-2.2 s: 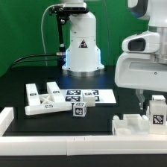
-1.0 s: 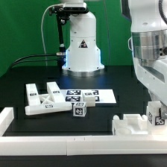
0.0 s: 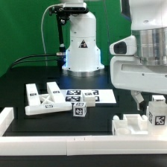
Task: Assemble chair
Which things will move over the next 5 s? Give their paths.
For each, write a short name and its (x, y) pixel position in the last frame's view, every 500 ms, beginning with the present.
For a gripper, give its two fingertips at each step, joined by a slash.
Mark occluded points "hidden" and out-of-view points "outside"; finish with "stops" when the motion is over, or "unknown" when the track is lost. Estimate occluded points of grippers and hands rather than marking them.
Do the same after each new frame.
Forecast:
white chair leg: (158, 120) (158, 120) (156, 119) (156, 119) (155, 119) (154, 119) (152, 119) (151, 119) stops
white chair seat: (139, 128) (139, 128) (138, 127) (137, 126) (136, 126) (135, 126) (134, 126) stops
gripper: (146, 111)/outside (143, 115)/outside (150, 115)/(165, 116) (151, 113)/(162, 117) (155, 112)/(159, 118) (156, 112)/(156, 118) (159, 102)/(161, 113) (159, 98)/(162, 108) (144, 87)/(154, 94) (133, 89)/(155, 94) (112, 92)/(140, 93)

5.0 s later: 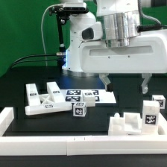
white chair leg: (89, 98) (89, 98) (89, 98) (89, 98) (89, 98) (89, 98) (89, 98) hidden (102, 83) (113, 81) (118, 80)
gripper: (112, 92)/(140, 93) (91, 96)/(118, 96) (82, 95)/(107, 95) (77, 88)/(102, 88) (76, 92)/(99, 93) (75, 93)/(98, 95) (80, 99)/(102, 100) (86, 99)/(95, 100) (96, 81)/(107, 82) (108, 80)/(120, 80) (111, 77)/(125, 77)

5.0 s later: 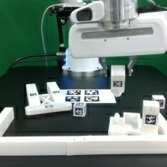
white chair leg: (150, 119) (150, 119) (150, 119) (150, 119) (150, 119) (149, 117) (148, 116) (148, 116) (149, 116) (154, 118) (158, 120)
white chair leg: (118, 80) (115, 93) (113, 100) (120, 109) (118, 111) (117, 114) (116, 115) (116, 115) (116, 115) (120, 116) (123, 117)
white chair seat: (134, 127) (134, 127) (134, 127) (134, 127) (133, 127) (131, 126) (130, 126) (130, 126) (131, 126) (135, 127) (139, 128)
gripper: (111, 77)/(125, 77) (108, 83)/(123, 82) (107, 91)/(122, 91) (113, 99)/(128, 99) (112, 101)/(126, 101) (110, 106)/(124, 106) (102, 103)/(126, 104) (100, 106)/(133, 106) (106, 108)/(127, 108) (117, 108)/(127, 111) (120, 108)/(123, 112)

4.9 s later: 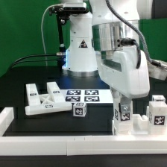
white chair leg: (123, 117) (123, 117) (123, 117) (123, 117) (124, 117) (127, 118) (127, 119) (125, 118) stops
gripper: (119, 108)/(124, 111) (123, 108)/(121, 112) (118, 102)/(135, 109) (111, 105)/(140, 109) (116, 107)/(134, 109) (125, 105)/(128, 110) (128, 106)/(125, 111) (121, 104)/(135, 112) (114, 105)/(142, 112) (119, 108)/(135, 112) (124, 107)/(129, 112)

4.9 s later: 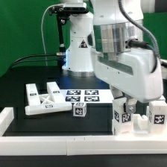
gripper: (122, 106)/(128, 111) (128, 107)/(128, 113) (123, 105)/(137, 112) (114, 106)/(143, 112) (111, 111)/(136, 112) (118, 110)/(129, 113) (120, 110)/(126, 114) (125, 110)/(122, 115) (120, 107)/(134, 117) (113, 109)/(140, 116) (119, 112)/(135, 116)

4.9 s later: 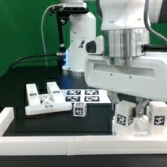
gripper: (119, 112)/(136, 116) (124, 111)/(128, 116) (129, 112)/(127, 118) (121, 109)/(136, 119) (115, 111)/(140, 118) (113, 116)/(138, 120) (119, 115)/(129, 119) (123, 115)/(124, 121) (122, 114)/(121, 121) (124, 99)/(129, 109) (117, 99)/(135, 106)

